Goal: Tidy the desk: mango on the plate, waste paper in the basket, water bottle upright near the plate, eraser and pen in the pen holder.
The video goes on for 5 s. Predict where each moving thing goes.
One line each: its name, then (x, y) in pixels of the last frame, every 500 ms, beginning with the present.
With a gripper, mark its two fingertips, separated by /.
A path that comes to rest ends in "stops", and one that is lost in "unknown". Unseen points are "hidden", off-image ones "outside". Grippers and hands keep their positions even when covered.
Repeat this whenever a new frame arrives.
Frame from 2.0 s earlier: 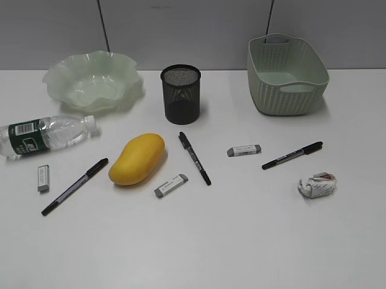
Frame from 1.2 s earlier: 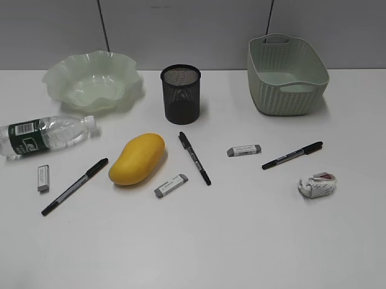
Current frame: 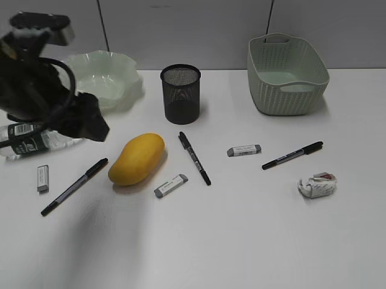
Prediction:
yellow mango: (137, 159) (137, 159) (137, 159) (137, 157) (135, 119) (90, 42) (93, 69) (98, 76) (100, 79) stops
robot's left gripper: (64, 124)/(101, 133) (105, 151)/(138, 164) (119, 159)/(149, 171) (122, 163)/(147, 172) (120, 122)/(145, 132) (76, 48)/(103, 49) (83, 77)/(106, 76) (84, 81)/(110, 81) (55, 55)/(86, 56) (22, 42)/(56, 42) outside

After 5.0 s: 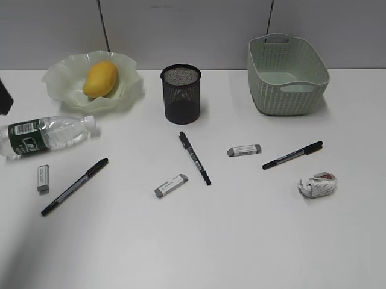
crumpled waste paper: (317, 185) (317, 185) (317, 185) (317, 185) (317, 185) (317, 185) (317, 185) (315, 184) (313, 182) (311, 150) (302, 70)
robot's right gripper: outside outside outside outside outside (356, 171)/outside (316, 177)/(346, 189) (311, 183)/(340, 196) (319, 183)/(327, 187) (319, 148)/(324, 150) (314, 31)/(318, 33)

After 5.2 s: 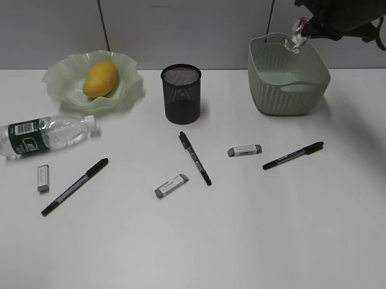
crumpled waste paper: (297, 35) (294, 84) (298, 85) stops
robot's left gripper: outside outside outside outside outside outside outside outside outside outside/(23, 89) (16, 99)/(39, 117)
robot's right gripper: (306, 32)/(310, 34) (289, 45)/(312, 55) (285, 50)/(312, 55) (325, 55)/(357, 53) (371, 25)/outside outside outside stops

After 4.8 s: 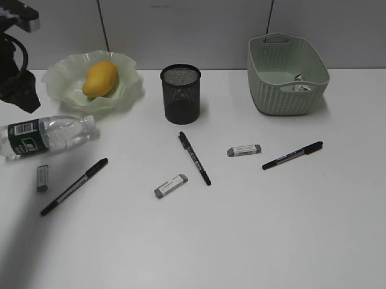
clear water bottle with green label: (46, 135) (46, 135) (45, 135) (44, 130) (38, 110) (32, 96) (24, 91) (17, 86) (28, 90) (37, 97) (38, 103)
robot's left gripper: (10, 91)/(32, 106) (23, 114)/(37, 137) (38, 124)/(48, 147) (43, 130)/(51, 146) (38, 105)/(50, 120) (8, 94)/(29, 104) outside/(15, 78) (10, 88)/(39, 84) (21, 94)/(47, 88) (31, 101)/(57, 97) (30, 108)/(58, 104)

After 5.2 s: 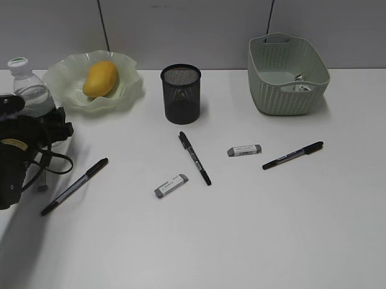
robot's left gripper: (32, 117)/(63, 113) (25, 130)/(58, 126) (7, 114)/(43, 111) outside/(22, 147) outside outside stops
robot's right gripper: outside outside outside outside outside outside outside outside (370, 118)/outside (323, 124)/(349, 140) (309, 129)/(331, 144)

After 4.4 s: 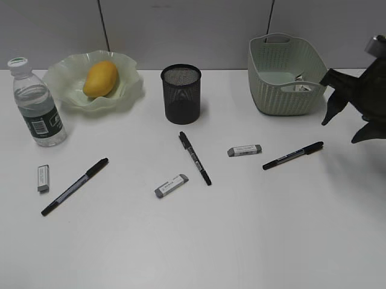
black marker pen: (293, 155) (293, 155) (293, 155) (295, 157) (306, 167) (281, 135) (244, 86) (194, 27) (183, 60) (172, 86) (180, 84)
robot's right gripper: (329, 122)/(356, 138) (310, 127)/(333, 142) (307, 142)/(329, 157) (311, 147)/(324, 156) (316, 152)/(324, 155) (308, 136)/(316, 138) (234, 47)/(242, 48) outside (183, 33)/(193, 33) (186, 31)/(212, 30) (258, 80)/(287, 67)

